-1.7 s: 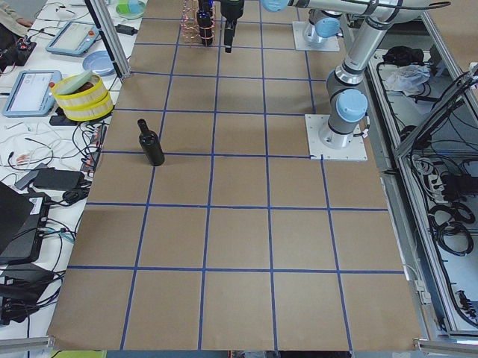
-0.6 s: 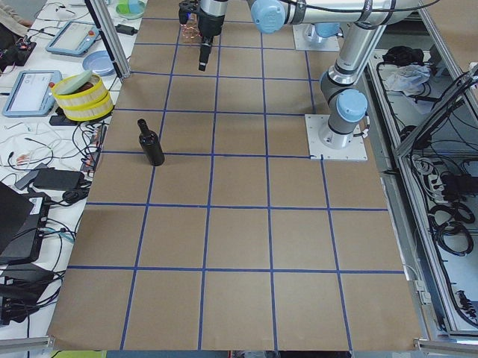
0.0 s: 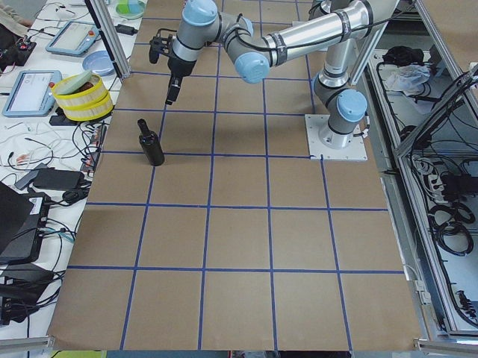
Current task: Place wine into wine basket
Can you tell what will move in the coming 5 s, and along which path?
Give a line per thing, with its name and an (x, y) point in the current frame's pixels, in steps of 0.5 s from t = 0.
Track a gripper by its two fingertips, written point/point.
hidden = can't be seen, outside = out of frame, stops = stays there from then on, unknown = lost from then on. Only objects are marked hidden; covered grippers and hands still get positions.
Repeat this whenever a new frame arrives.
dark wine bottle: (151, 145) (151, 145) (151, 145) (151, 145) (151, 145) (151, 145) (151, 144) (152, 144) (156, 136) (163, 121) (178, 88)
robot's left gripper: (169, 104)/(172, 86) (159, 129)/(162, 109) (155, 139)/(158, 121) (150, 132)/(153, 116) (143, 132)/(147, 116) (142, 133)/(146, 118) (142, 132)/(145, 121) (143, 130)/(145, 124) (144, 127)/(145, 121) (157, 108)/(158, 102) (172, 73)/(173, 67)

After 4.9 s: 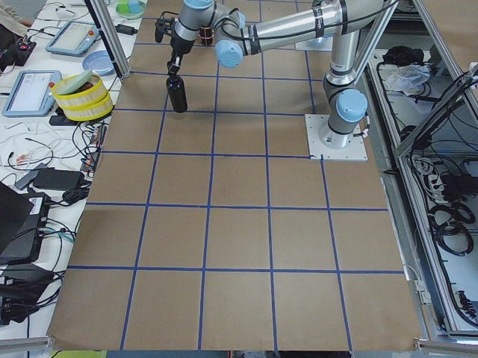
dark wine bottle: (176, 90) (192, 71) (205, 58) (211, 58) (213, 60) (216, 63) (218, 65) stops
robot's left gripper: (170, 78)/(171, 72) (190, 48)/(191, 43) (203, 43)/(203, 38) (208, 42)/(208, 37) (211, 46)/(211, 41) (213, 48)/(213, 43) (215, 49)/(215, 45) (214, 49)/(214, 44) (214, 49)/(214, 45) (214, 50)/(214, 45) (215, 51)/(215, 40)

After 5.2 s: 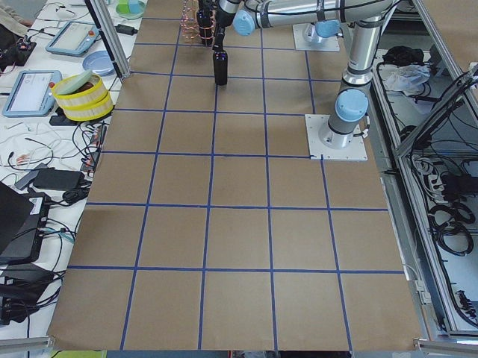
dark wine bottle: (220, 65) (220, 65) (220, 65) (220, 65) (220, 65) (220, 65) (220, 65) (220, 65) (220, 65) (220, 55) (220, 44)
robot's left gripper: (214, 51)/(215, 39) (212, 42)/(213, 29) (209, 42)/(210, 26) (216, 49)/(217, 32) (217, 51)/(218, 35) stops
robot's right gripper: outside outside outside (224, 4)/outside (219, 26)/(223, 15) (217, 34)/(221, 23) (217, 41)/(221, 29) (217, 49)/(221, 38) (219, 50)/(221, 41) (220, 47)/(221, 43) (220, 29)/(221, 25)

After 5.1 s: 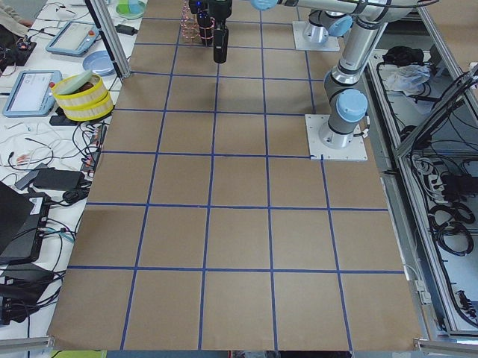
robot's right gripper: (221, 24)/(222, 20) outside outside outside outside outside outside outside outside outside outside

